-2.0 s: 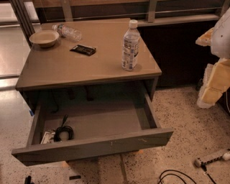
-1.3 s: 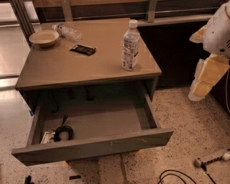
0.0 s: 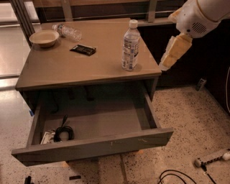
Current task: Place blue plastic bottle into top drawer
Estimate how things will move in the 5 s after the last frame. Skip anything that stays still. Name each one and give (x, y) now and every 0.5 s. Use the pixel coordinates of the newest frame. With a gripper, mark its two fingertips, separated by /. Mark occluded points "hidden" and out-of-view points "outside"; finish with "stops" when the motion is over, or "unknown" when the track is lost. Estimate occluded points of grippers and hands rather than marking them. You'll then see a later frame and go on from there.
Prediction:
blue-labeled plastic bottle: (130, 47) (130, 47) (130, 47) (130, 47) (130, 47) (130, 47) (130, 47) (131, 47) (131, 47) (132, 47) (135, 46)
robot gripper: (163, 68)/(169, 18) (151, 58)/(160, 11) (139, 51)/(149, 9) (132, 50)/(143, 12) (128, 50)/(139, 16) (126, 50)/(136, 20) (125, 50)/(133, 24) (124, 46)/(129, 31) (125, 46)/(129, 31) (126, 46)/(131, 31) (129, 45)/(134, 29)

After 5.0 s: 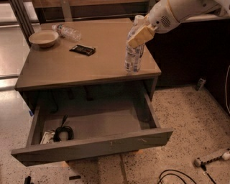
blue-labeled plastic bottle: (135, 46) (134, 51) (132, 62) (126, 77) (118, 95) (118, 98) (118, 105) (117, 111) (116, 114) stops
robot gripper: (129, 45)/(134, 29) (128, 49)/(133, 32) (126, 60)/(131, 44) (121, 77)/(125, 61) (112, 96)/(115, 80) (112, 99)/(115, 83) (112, 107)/(114, 91) (112, 113)/(112, 96) (111, 116)/(110, 100) (111, 117)/(108, 101) (111, 117)/(108, 101)

